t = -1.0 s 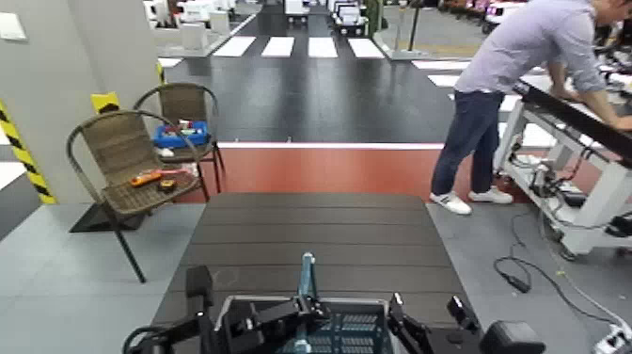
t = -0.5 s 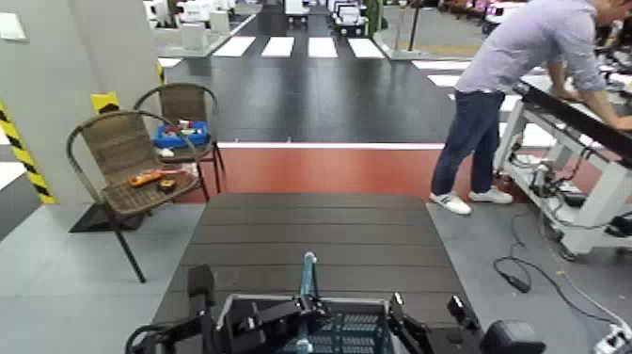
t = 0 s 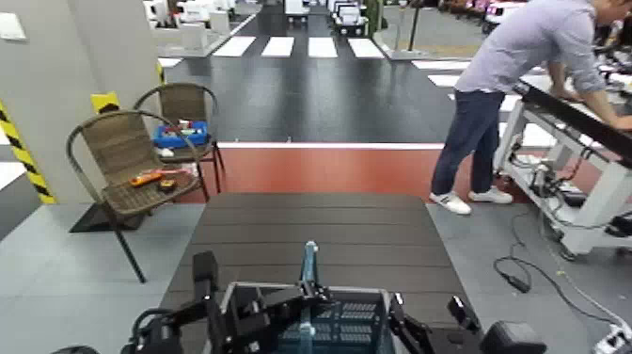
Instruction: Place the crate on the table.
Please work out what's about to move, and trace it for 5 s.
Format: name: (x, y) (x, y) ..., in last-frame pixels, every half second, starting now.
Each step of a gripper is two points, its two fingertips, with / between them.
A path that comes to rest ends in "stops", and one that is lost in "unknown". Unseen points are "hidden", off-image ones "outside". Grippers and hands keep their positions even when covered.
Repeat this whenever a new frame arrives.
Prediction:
blue crate with handle: (306, 341) (312, 323) (317, 311) (321, 298) stops
left gripper: (326, 290)/(330, 299) (331, 270)/(334, 279) (335, 257)/(338, 266) (340, 244)/(342, 252) (341, 239)/(343, 248) (340, 241)/(342, 250) (338, 243)/(340, 252) (319, 237)/(322, 245) (289, 224)/(292, 233) (258, 221)/(266, 229) (224, 253)/(250, 260)

